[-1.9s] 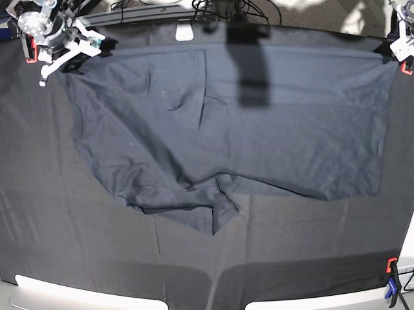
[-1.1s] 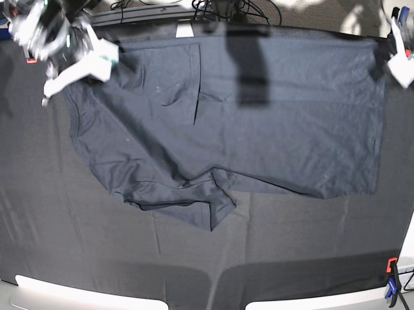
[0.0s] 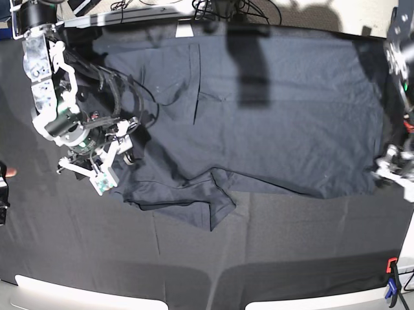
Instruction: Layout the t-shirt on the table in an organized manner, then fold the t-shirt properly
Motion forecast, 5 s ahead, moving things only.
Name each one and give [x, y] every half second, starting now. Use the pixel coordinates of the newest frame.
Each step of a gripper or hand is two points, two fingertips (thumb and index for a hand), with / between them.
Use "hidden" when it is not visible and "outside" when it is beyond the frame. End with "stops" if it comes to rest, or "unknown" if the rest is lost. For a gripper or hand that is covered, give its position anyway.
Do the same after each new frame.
dark blue-grey t-shirt: [220, 120] [220, 120] [220, 120] [220, 120] [221, 122] [221, 123] [222, 124] [222, 120] [221, 110] [219, 105] [217, 103]
human hand: [2, 183]/[15, 172] [1, 179]/[14, 163] outside outside outside outside outside outside outside outside outside
robot's left gripper: [388, 184]/[379, 188] [375, 182]/[364, 184] [353, 186]/[352, 186] [354, 185]/[354, 185] [354, 185]/[354, 185] [354, 185]/[354, 185] [354, 185]/[354, 185] [371, 167]/[370, 167] [373, 156]/[373, 156] [390, 148]/[390, 148] [389, 139]/[388, 139]
robot's right gripper: [131, 163]/[111, 176] [131, 162]/[111, 175] [124, 198]/[106, 210] [171, 204]/[160, 222] [174, 200]/[170, 207] [164, 231]/[164, 232] [155, 250]/[155, 250] [129, 198]/[128, 198] [96, 171]/[96, 171] [86, 142]/[86, 143] [111, 115]/[100, 127]

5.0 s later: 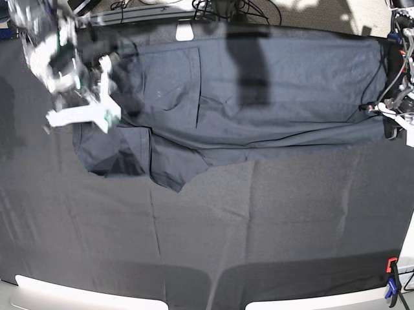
robot's right gripper: [111, 115]/[100, 127] [151, 173]/[136, 182] [147, 172]/[132, 179] [144, 169]/[144, 169] [139, 146]/[138, 146] [134, 100]/[134, 101] [154, 86]/[147, 103] [165, 90]/[162, 105] [164, 102]/[163, 103] [135, 115]/[135, 116] [128, 81]/[121, 98]

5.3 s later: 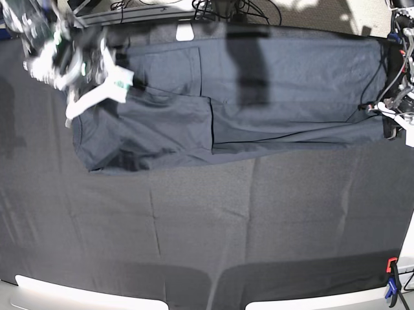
dark blue-grey t-shirt: [217, 101] [217, 101] [219, 101] [221, 102] [221, 102] [221, 102] [221, 102] [221, 101] [225, 103] [230, 108] [222, 98]
robot's left gripper: [388, 139]/[387, 139] [388, 139]/[387, 139] [388, 140]/[388, 140] [388, 140]/[388, 140] [388, 140]/[388, 140] [388, 140]/[388, 140] [388, 140]/[388, 140] [388, 140]/[388, 140] [397, 164]/[396, 164] [402, 193]/[401, 193] [396, 145]/[395, 144]
robot's right gripper: [120, 89]/[113, 106] [114, 79]/[112, 95] [135, 91]/[134, 105] [139, 94]/[136, 109] [134, 110]/[127, 125] [147, 121]/[145, 126] [139, 131]/[139, 131] [136, 116]/[136, 117] [118, 117]/[118, 118] [120, 117]/[120, 118] [113, 122]/[113, 123]

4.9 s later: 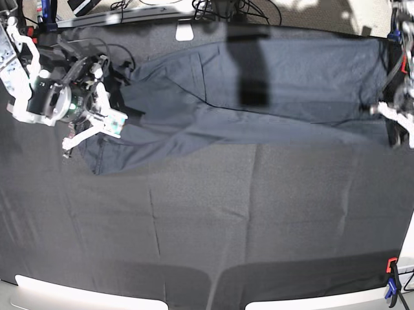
dark blue-grey t-shirt: [222, 99] [220, 96] [219, 93] [217, 90] stops
robot's left gripper: [393, 147]/[392, 147] [404, 117]/[403, 117] [409, 101]/[394, 98] outside/[400, 100] outside/[406, 114] outside/[402, 122] outside/[406, 128] outside/[400, 140] stops
robot's right gripper: [119, 117]/[119, 118] [102, 115]/[102, 116] [103, 94]/[99, 108] [112, 98]/[106, 115] [148, 131]/[139, 146] [118, 179]/[104, 188] [132, 168]/[120, 179] [128, 90]/[119, 105] [115, 52]/[110, 68] [132, 42]/[130, 57] [149, 52]/[149, 62]

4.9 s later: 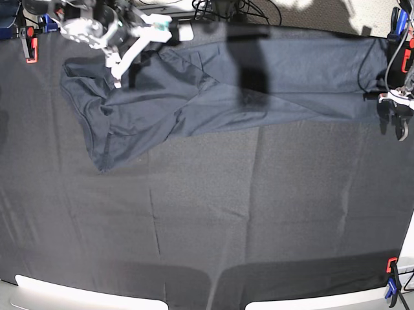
robot's left gripper: outside/[400, 140] outside/[400, 140] outside/[399, 140] outside/[399, 140] [412, 131]/[397, 131] [401, 101]/[388, 104] [373, 99]/[364, 100] [400, 105]/[391, 107] [397, 99]/[386, 100] [386, 96]/[375, 97] [368, 98]/[367, 98]
robot's right gripper: [145, 48]/[145, 60] [156, 60]/[156, 61] [189, 125]/[189, 125] [190, 80]/[190, 80] [128, 137]/[128, 137] [118, 149]/[118, 149] [118, 149]/[118, 149] [138, 148]/[125, 162] [155, 149]/[139, 165] stops

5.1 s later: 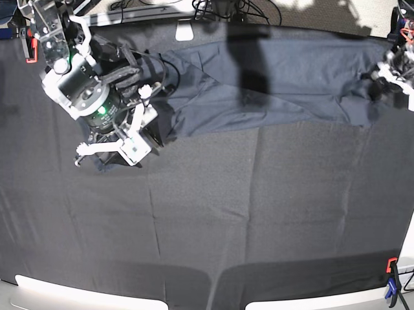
dark blue-grey t-shirt: [217, 91] [230, 92] [230, 92] stops
robot's left gripper: [373, 103]/[372, 103] [401, 116]/[401, 116] [396, 98]/[389, 99] [391, 96]/[384, 98] [382, 104]/[381, 104] [406, 110]/[406, 110] [401, 80]/[401, 80] outside [406, 96]/[396, 96] [393, 89]/[383, 88] [379, 89]/[379, 89]
robot's right gripper: [157, 149]/[140, 165] [122, 168]/[104, 181] [100, 177]/[81, 188] [99, 176]/[80, 187] [100, 176]/[80, 187] [94, 171]/[75, 182] [92, 163]/[74, 173] [95, 168]/[77, 178] [95, 167]/[77, 177] [93, 163]/[75, 173] [93, 164]/[75, 173]

